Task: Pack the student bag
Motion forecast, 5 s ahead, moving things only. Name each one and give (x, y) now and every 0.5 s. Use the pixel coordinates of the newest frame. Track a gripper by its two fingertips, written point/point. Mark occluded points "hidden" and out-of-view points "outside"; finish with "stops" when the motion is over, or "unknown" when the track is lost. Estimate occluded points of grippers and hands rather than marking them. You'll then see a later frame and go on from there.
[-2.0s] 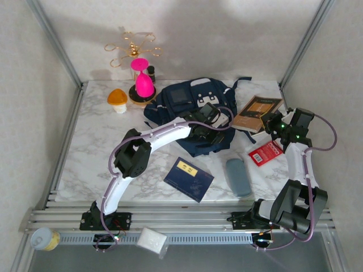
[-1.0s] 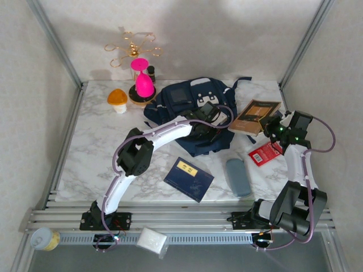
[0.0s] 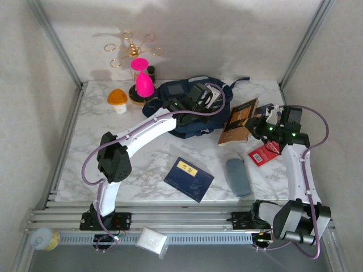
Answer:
navy backpack: (189, 107) (190, 110) (190, 110) (190, 110) (190, 112) (188, 115) (188, 117) stops
orange and black book: (238, 122) (240, 114) (237, 123) (234, 131) (228, 134) (215, 129) (202, 124) (189, 117) stops
left gripper: (211, 117)/(209, 119) (209, 127)/(206, 129) (208, 125)/(206, 126) (208, 123)/(206, 124) (207, 118)/(205, 119) (206, 109)/(204, 110) (204, 102)/(202, 104) (202, 103)/(200, 105) (202, 105)/(200, 107) stops
right gripper: (243, 122)/(244, 126) (246, 117)/(247, 120) (244, 126)/(245, 129) (242, 135)/(243, 138) (235, 138)/(237, 141) (223, 130)/(224, 134) (209, 124)/(210, 127) (198, 117)/(199, 120) (199, 117)/(200, 120) (200, 122)/(200, 128) (204, 124)/(204, 130)

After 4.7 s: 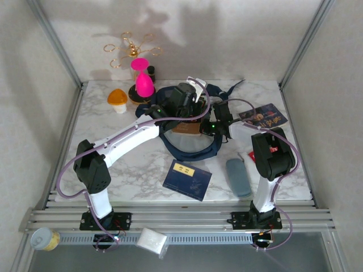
dark illustrated book: (264, 118) (264, 118) (264, 118) (264, 118) (264, 118) (263, 118) (262, 119) (262, 120) (262, 121) (249, 109) (216, 99)
left gripper: (202, 106)/(200, 108) (201, 108)/(199, 110) (201, 111)/(199, 112) (207, 124)/(203, 131) (214, 129)/(210, 138) (216, 129)/(214, 138) (212, 127)/(211, 135) (206, 120)/(206, 129) (200, 114)/(201, 123) (190, 108)/(193, 116) (174, 105)/(179, 113)
right gripper: (200, 125)/(200, 131) (207, 123)/(207, 130) (214, 122)/(213, 128) (243, 118)/(245, 125) (255, 119)/(261, 128) (256, 122)/(261, 131) (257, 119)/(261, 126) (258, 112)/(261, 118) (259, 105)/(261, 109) (248, 90)/(250, 94) (217, 88)/(219, 91)

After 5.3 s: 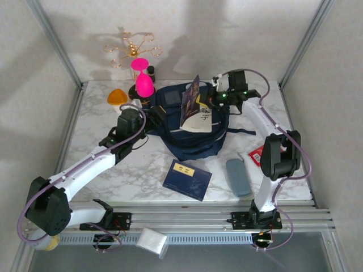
dark illustrated book: (195, 109) (194, 113) (194, 115) (193, 115) (192, 115) (193, 114) (212, 104) (246, 105) (249, 108) (252, 110) (240, 122)
left gripper: (161, 106)/(166, 113) (175, 112)/(179, 119) (187, 115)/(187, 123) (186, 118)/(185, 125) (187, 119)/(185, 125) (186, 119)/(185, 125) (191, 113)/(189, 122) (219, 144)/(211, 150) (216, 141)/(210, 145) (212, 138)/(209, 140) (212, 121)/(210, 123)
right gripper: (196, 99)/(198, 103) (201, 109)/(210, 116) (202, 111)/(212, 119) (198, 111)/(208, 120) (198, 112)/(207, 120) (202, 116)/(204, 119) (220, 107)/(221, 109) (251, 110)/(252, 113) (253, 113)/(254, 116) (255, 116)/(256, 118) (245, 127)/(247, 129)

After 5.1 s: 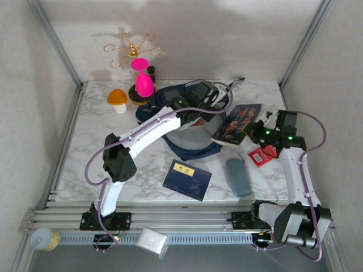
dark illustrated book: (237, 125) (197, 129) (191, 119) (191, 121) (188, 119) (186, 113) (185, 111) hidden hidden hidden hidden
left gripper: (212, 117)/(210, 119) (214, 110)/(212, 112) (213, 109)/(210, 111) (212, 109)/(210, 111) (211, 109)/(209, 110) (209, 107)/(207, 108) (209, 107)/(207, 108) (206, 116)/(204, 122) (199, 133)/(198, 142) (178, 170)/(181, 177) (173, 171)/(176, 178)
right gripper: (243, 129)/(244, 132) (204, 131)/(205, 134) (199, 121)/(200, 124) (204, 131)/(207, 139) (200, 133)/(200, 138) (201, 131)/(202, 136) (190, 126)/(191, 131) (202, 135)/(202, 141) (212, 146)/(211, 153) (208, 165)/(210, 173) (193, 177)/(204, 183)

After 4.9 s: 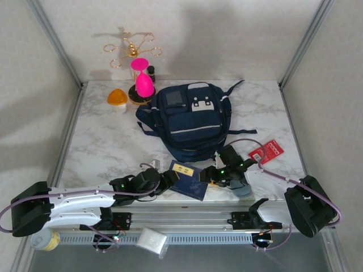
navy book with yellow label: (187, 180) (164, 179) (160, 178) (158, 177) (158, 177) (160, 170) (163, 146) (163, 124) (163, 118) (168, 114) (178, 110)
left gripper: (176, 172)/(179, 180) (164, 168)/(167, 175) (157, 175)/(160, 182) (157, 178)/(160, 184) (157, 178)/(160, 185) (153, 165)/(157, 172) (146, 136)/(153, 144) (151, 119)/(157, 127) (160, 115)/(162, 122) (164, 114)/(166, 118) (173, 110)/(174, 114)
right gripper: (199, 176)/(209, 183) (175, 176)/(186, 183) (173, 168)/(183, 174) (170, 168)/(179, 174) (171, 169)/(176, 174) (169, 163)/(172, 166) (170, 141)/(171, 144) (173, 120)/(175, 123) (176, 117)/(178, 120) (183, 119)/(185, 122) (188, 116)/(190, 120)

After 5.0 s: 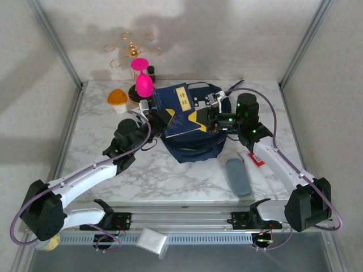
navy book with yellow label: (178, 110) (202, 102) (230, 105) (251, 116) (251, 118) (253, 119) (255, 122) (220, 126) (201, 126) (198, 122) (195, 118)
left gripper: (173, 110)/(174, 114) (182, 109)/(184, 116) (199, 121)/(198, 130) (217, 143)/(210, 150) (215, 145)/(208, 151) (212, 148)/(208, 151) (214, 138)/(212, 140) (215, 120)/(213, 122) (215, 113)/(213, 115) stops
right gripper: (188, 116)/(190, 120) (210, 110)/(212, 113) (235, 112)/(236, 115) (253, 122)/(254, 125) (253, 124)/(254, 127) (253, 124)/(255, 127) (255, 127)/(256, 130) (224, 131)/(226, 134) (206, 132)/(208, 135) (202, 131)/(204, 134) (199, 129)/(200, 133)

